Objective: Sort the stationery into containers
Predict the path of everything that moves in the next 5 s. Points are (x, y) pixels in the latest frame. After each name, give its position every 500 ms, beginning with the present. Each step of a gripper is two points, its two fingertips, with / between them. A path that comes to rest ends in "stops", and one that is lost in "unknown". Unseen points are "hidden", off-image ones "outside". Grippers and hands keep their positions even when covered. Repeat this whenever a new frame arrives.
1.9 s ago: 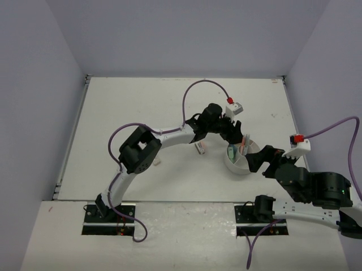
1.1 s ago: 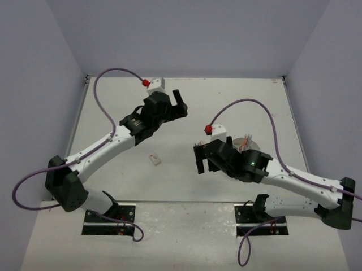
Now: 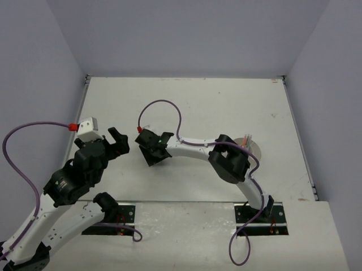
small white box: hidden hidden (253, 133) hidden (259, 152) (257, 154) (257, 156) hidden hidden hidden hidden
robot's left gripper: (104, 142)/(126, 136) (107, 142)/(128, 137) (109, 141)/(130, 138) (113, 140)/(134, 138) (114, 140)/(135, 139) (114, 140)/(135, 139) (114, 140)/(135, 139) (124, 142)/(145, 141) (119, 142)/(141, 140) stops
robot's right gripper: (152, 162)/(162, 157) (157, 160)/(161, 158) (240, 128)/(245, 129) (259, 144)/(264, 146) (260, 146)/(265, 148) (258, 146)/(263, 148) (255, 146)/(264, 148) (239, 124)/(255, 127) (189, 145)/(208, 140) (193, 150)/(207, 147) (196, 150)/(203, 149)

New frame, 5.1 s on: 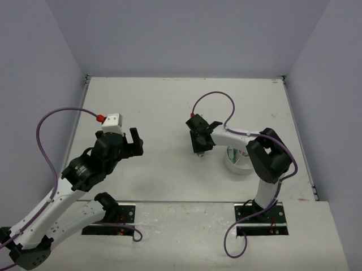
pink mini stapler: (200, 150) (200, 151) (209, 152) (212, 151) (216, 150) (224, 143) (245, 161) (246, 165) stops
robot's left gripper: (120, 142)/(142, 141) (164, 139)/(179, 140) (198, 148)/(207, 149) (210, 151)/(213, 151) (214, 148)/(217, 150) (223, 140)/(225, 144) (249, 159)/(250, 164) (253, 158)/(254, 164) (248, 154)/(251, 167) (231, 120)/(246, 137) (154, 101)/(176, 101)
robot's right gripper: (197, 151)/(203, 150) (198, 155)/(204, 152) (204, 157)/(210, 153) (206, 156)/(212, 152) (203, 160)/(221, 150) (253, 142)/(273, 144) (262, 137)/(287, 142) (271, 139)/(294, 145) (271, 140)/(295, 145) (276, 141)/(301, 145) (281, 143)/(308, 147)

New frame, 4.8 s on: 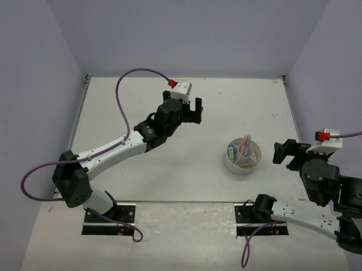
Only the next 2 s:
robot's left gripper: (181, 103)/(202, 108) (106, 111)/(127, 102) (89, 125)/(113, 117) (84, 137)/(106, 128) (82, 137)/(104, 127)
robot's right gripper: (277, 142)/(303, 145) (288, 148)/(315, 152) (280, 149)/(306, 152) (279, 150)/(303, 153) (279, 150)/(302, 154)

